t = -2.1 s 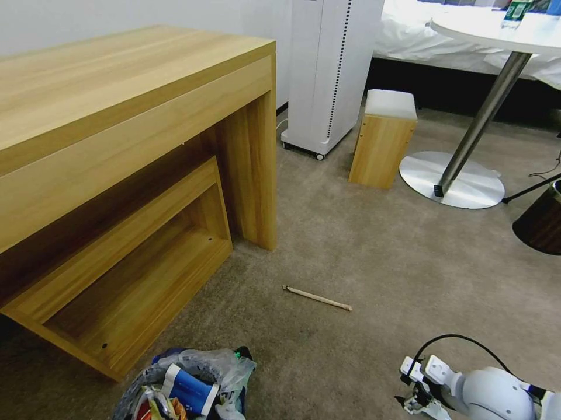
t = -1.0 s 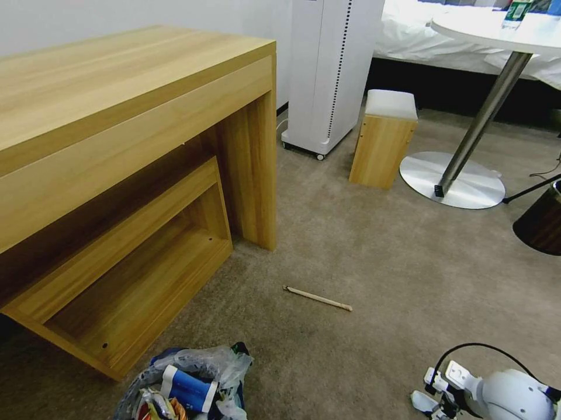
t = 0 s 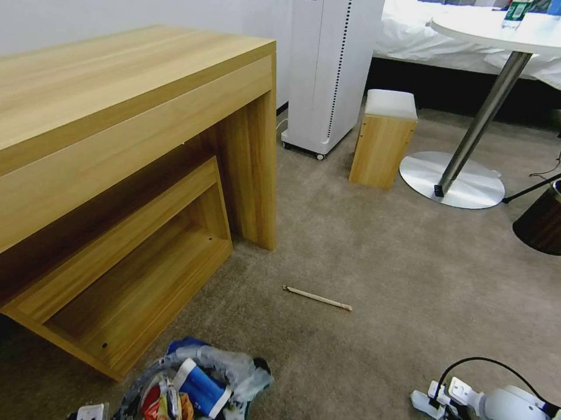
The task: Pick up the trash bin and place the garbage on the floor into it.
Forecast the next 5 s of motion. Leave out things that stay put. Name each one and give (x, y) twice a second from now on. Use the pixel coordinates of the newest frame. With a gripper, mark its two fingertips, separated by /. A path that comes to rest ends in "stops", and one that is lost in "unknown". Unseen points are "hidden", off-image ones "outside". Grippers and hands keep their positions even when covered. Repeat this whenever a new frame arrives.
robot's left gripper: (137, 403)/(138, 403) (137, 382)/(138, 382) (140, 392)/(140, 392) (141, 396)/(141, 396) (143, 401)/(144, 401) (144, 403)/(144, 402) (142, 383)/(142, 383) (142, 387)/(142, 387) (142, 389)/(142, 389) (142, 393)/(142, 393) (141, 384)/(142, 384)
robot's right gripper: (442, 389)/outside (438, 388)/outside (439, 394)/outside (438, 397)/outside (432, 395)/outside (424, 390)/outside (423, 389)/outside (415, 381)/(399, 411) (397, 359)/(381, 385) (388, 366)/(382, 376) (389, 373)/(389, 373)

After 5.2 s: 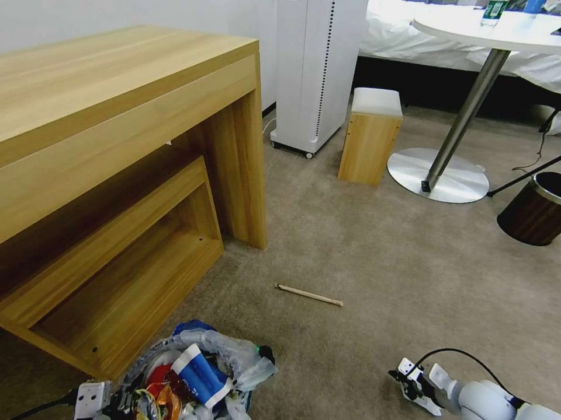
trash bin with plastic liner: (191, 381) (195, 387) (195, 390) (194, 391) (192, 392) (191, 394) (191, 394) (191, 393) (190, 391) (189, 388) (191, 383)
light blue face mask: (422, 399) (422, 399) (422, 399) (422, 399) (417, 404) (413, 407) (415, 401) (416, 397) (416, 398) (416, 400) (415, 403)
robot's left gripper: (141, 380)/(141, 380) (144, 388)/(144, 388) (142, 393)/(142, 393) (141, 394)/(142, 394) (140, 395)/(140, 395) (138, 399)/(138, 399) (138, 398)/(138, 398) (138, 399)/(139, 399) (137, 392)/(137, 392) (137, 392)/(138, 392) (140, 384)/(140, 384)
robot's right gripper: (390, 373)/(390, 373) (402, 373)/(399, 377) (410, 378)/(410, 378) (417, 372)/(413, 377) (431, 368)/(417, 387) (428, 377)/(410, 401) (414, 375)/(407, 383) (410, 380)/(410, 380) (406, 371)/(406, 371) (413, 378)/(405, 387) (432, 383)/(410, 406)

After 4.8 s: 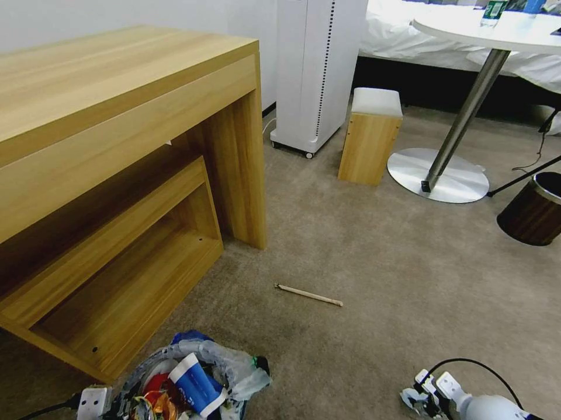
light blue face mask: (415, 401) (416, 404) (419, 401) (417, 400) (417, 400) (421, 404) (425, 409) (426, 412) (427, 414) stops
robot's left gripper: (138, 388)/(138, 388) (145, 374)/(145, 374) (142, 377)/(143, 377) (143, 383)/(143, 383) (142, 384)/(143, 384) (142, 389)/(142, 389) (142, 393)/(143, 393) (143, 396)/(143, 396) (143, 397)/(143, 397) (143, 401)/(143, 401) (145, 401)/(145, 401)
robot's right gripper: (426, 382)/(410, 398) (430, 388)/(406, 413) (421, 387)/(397, 410) (407, 377)/(395, 387) (416, 382)/(405, 392) (441, 387)/(417, 411) (438, 393)/(413, 417) (439, 402)/outside (443, 406)/outside (439, 411)/outside (430, 415)/(427, 417)

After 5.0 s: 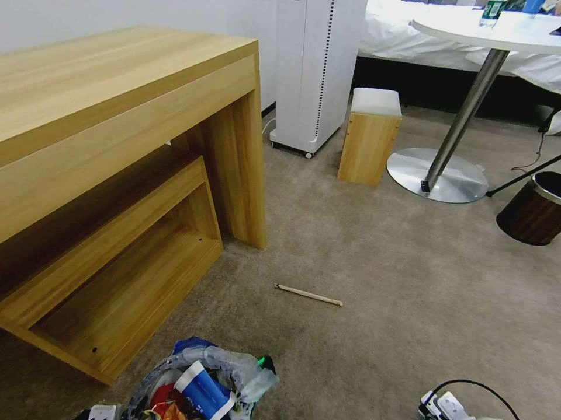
trash bin with plastic liner: (196, 392) (197, 392) (196, 388) (192, 379) (190, 379) (187, 378) (177, 374) (167, 369) (166, 370) (171, 372) (179, 372)
light blue face mask: (430, 415) (431, 411) (429, 404) (403, 363) (338, 262) (261, 272) (197, 310) (165, 336) (171, 360) (187, 386) (195, 391)
robot's left gripper: (145, 402)/(145, 402) (143, 399)/(144, 399) (144, 387)/(144, 387) (140, 374)/(140, 374) (139, 373)/(139, 373) (137, 361)/(137, 361) (132, 362)/(132, 362) (120, 360)/(121, 360) (118, 359)/(118, 359) (116, 367)/(117, 367) (129, 355)/(129, 355)
robot's right gripper: (430, 414)/(426, 418) (427, 410)/(427, 410) (426, 406)/(426, 406) (400, 367)/(399, 367) (327, 247)/(327, 247) (255, 256)/(255, 257) (199, 287)/(199, 287) (166, 328)/(166, 329) (156, 330)/(148, 344) (172, 287)/(148, 323) (347, 212)/(312, 221)

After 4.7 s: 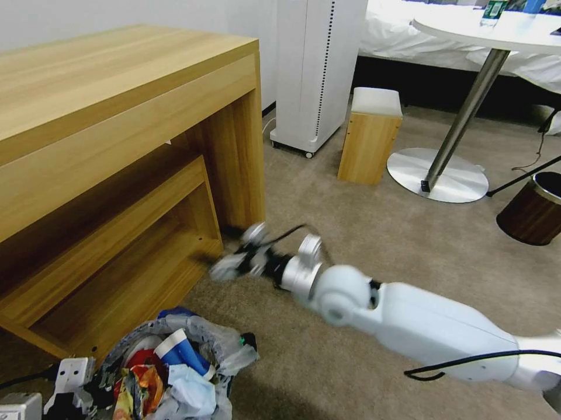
trash bin with plastic liner: (174, 372) (182, 373) (190, 374) (198, 375) (193, 375) (190, 376) (189, 377) (188, 378) (188, 380) (187, 382) (188, 385)
light blue face mask: (192, 389) (198, 393) (204, 396) (210, 399) (204, 400) (201, 401) (199, 403) (198, 404) (197, 407) stops
robot's left gripper: (121, 361)/(121, 361) (140, 349)/(140, 349) (148, 345)/(148, 345) (149, 357)/(149, 357) (140, 353)/(141, 353) (137, 356)/(137, 356) (134, 360)/(134, 360) (136, 364)/(136, 364) (135, 368)/(135, 368) (134, 369)/(134, 369) (134, 375)/(134, 375)
robot's right gripper: (244, 221)/(213, 243) (413, 243)/(376, 247) (440, 265)/(399, 267) (438, 274)/(398, 275) (429, 274)/(389, 277) (422, 276)/(383, 280) (413, 275)/(375, 280) (410, 275)/(372, 279) (400, 271)/(363, 276) (392, 262)/(355, 269) (390, 267)/(355, 274)

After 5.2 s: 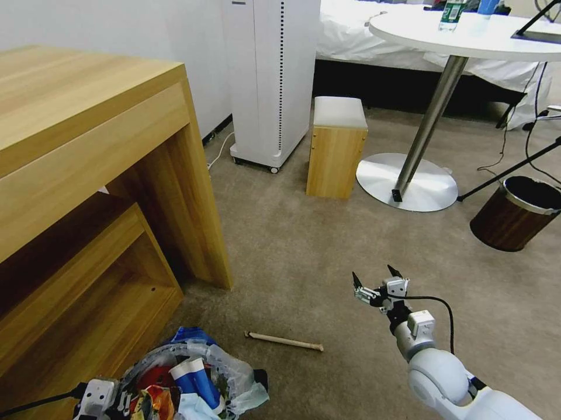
trash bin with plastic liner: (188, 387) (187, 389) (185, 392) (183, 396) (183, 396) (183, 396) (185, 395) (191, 393) (196, 392) stops
robot's left gripper: (135, 377)/(135, 377) (135, 378)/(135, 378) (128, 393)/(128, 393) (125, 399)/(125, 399) (126, 398)/(126, 398) (125, 401)/(126, 401) (132, 398)/(133, 398) (137, 384)/(137, 384) (138, 390)/(138, 390) stops
robot's right gripper: (388, 266)/(353, 273) (366, 254)/(340, 277) (318, 280)/(312, 311) (304, 287)/(301, 317) (296, 299)/(293, 328) (284, 312)/(281, 343) (283, 323)/(279, 353) (281, 335)/(277, 367) (283, 334)/(278, 365) (284, 334)/(279, 365) (276, 336)/(270, 366)

